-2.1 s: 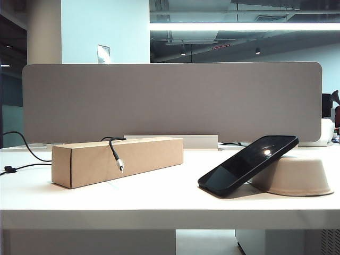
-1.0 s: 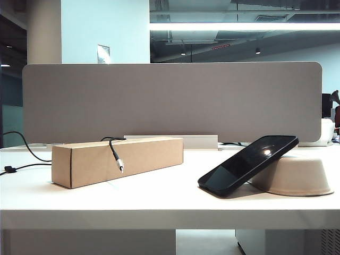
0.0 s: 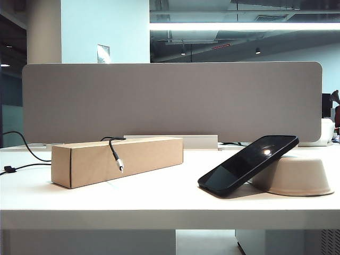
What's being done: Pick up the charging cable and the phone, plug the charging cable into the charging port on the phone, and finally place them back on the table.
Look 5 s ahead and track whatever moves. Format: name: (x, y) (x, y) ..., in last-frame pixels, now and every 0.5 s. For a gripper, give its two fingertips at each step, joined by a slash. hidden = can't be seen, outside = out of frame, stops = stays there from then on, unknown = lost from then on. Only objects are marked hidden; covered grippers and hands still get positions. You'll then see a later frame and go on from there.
black smartphone: (248, 165) (248, 165) (248, 165) (248, 165) (248, 165) (248, 165) (238, 155) (239, 147) (229, 125) (225, 121) (225, 120)
robot's left gripper: outside outside outside outside outside outside outside outside outside outside (14, 40)/(15, 39)
robot's right gripper: outside (336, 64)/(337, 65) (251, 105)/(269, 127) (252, 140)/(278, 165) (245, 158)/(271, 183) (243, 162)/(267, 185) (247, 161)/(250, 165) (244, 150)/(246, 152) (233, 132)/(235, 134) (229, 127)/(231, 129) (229, 127)/(231, 129)

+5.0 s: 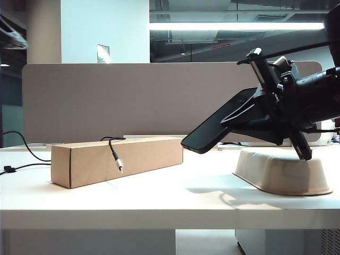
black smartphone: (225, 120) (224, 120) (224, 119) (223, 119) (223, 124) (224, 135) (231, 142) (232, 144) stops
black charging cable with silver plug: (110, 143) (110, 143) (110, 143) (110, 143) (110, 143) (110, 143) (109, 144) (106, 148) (105, 147) stops
robot's left gripper: (19, 41)/(19, 40) (80, 57)/(81, 56) (104, 73)/(105, 73) (117, 81)/(118, 81) (114, 112)/(114, 113) (122, 138)/(107, 151) (121, 155)/(110, 165) (118, 167)/(106, 177) (121, 163)/(108, 173) (122, 167)/(108, 176) (121, 173)/(110, 181)
robot's right gripper: (229, 127)/(231, 129) (229, 127)/(230, 129) (228, 127)/(230, 129) (228, 127)/(230, 129) (226, 127)/(227, 129) (232, 143)/(234, 144) (240, 151)/(242, 152) stops

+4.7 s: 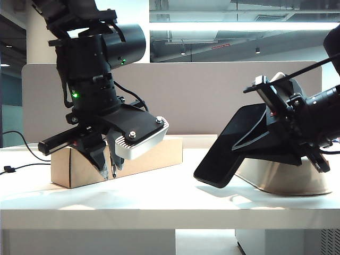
black charging cable with silver plug: (106, 147) (102, 149) (98, 150) (93, 150) (90, 150) (86, 153) (81, 155) (79, 156) (79, 156) (77, 155) (72, 154)
robot's left gripper: (122, 167)/(109, 176) (119, 172)/(108, 180) (112, 174)/(101, 181) (101, 170)/(87, 177) (103, 169)/(83, 179) (102, 174)/(92, 179) (94, 179)/(76, 187) (92, 185)/(75, 192) (89, 186)/(77, 191) (91, 187)/(88, 188) (88, 182)/(70, 189)

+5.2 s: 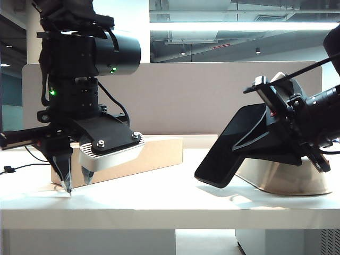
black smartphone: (233, 145) (234, 146) (234, 146) (234, 146) (234, 146) (234, 146) (233, 143) (233, 133) (233, 96) (231, 30) (241, 0)
black charging cable with silver plug: (70, 154) (54, 157) (54, 157) (54, 157) (54, 157) (52, 157) (51, 157) (53, 150) (86, 133) (96, 118) (99, 110)
robot's left gripper: (88, 182)/(69, 190) (81, 181)/(61, 189) (72, 177)/(51, 185) (47, 176)/(24, 181) (59, 181)/(37, 186) (53, 186)/(31, 190) (49, 190)/(41, 192) (53, 179)/(50, 180) (124, 116)/(123, 118) (140, 58)/(140, 59) (133, 28)/(133, 28)
robot's right gripper: (241, 152)/(243, 154) (242, 152)/(244, 154) (242, 152)/(244, 154) (242, 152)/(244, 154) (242, 152)/(244, 154) (242, 152)/(244, 154) (241, 149)/(243, 150) (241, 145)/(242, 146) (237, 109)/(239, 110) (241, 29)/(242, 31) outside

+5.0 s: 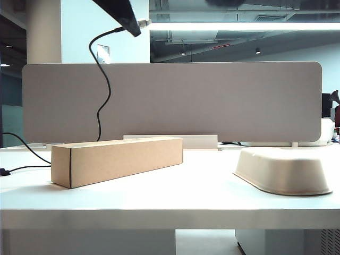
black charging cable with silver plug: (99, 109) (94, 103) (96, 104) (107, 110) (111, 115) (116, 114) stops
robot's left gripper: (133, 28)/(133, 28) (108, 12)/(107, 11) (116, 4)/(115, 3) outside outside stops

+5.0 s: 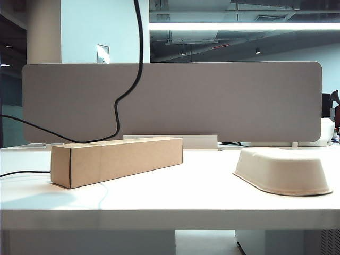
black charging cable with silver plug: (116, 115) (117, 114) (118, 114) (120, 115) (116, 113) (116, 113) (122, 115) (125, 123) (140, 133) (167, 137) (178, 155)
robot's left gripper: outside outside outside outside outside outside outside outside outside outside (9, 5)/(9, 4)
robot's right gripper: outside outside outside outside outside outside outside outside outside outside (337, 26)/(339, 27)

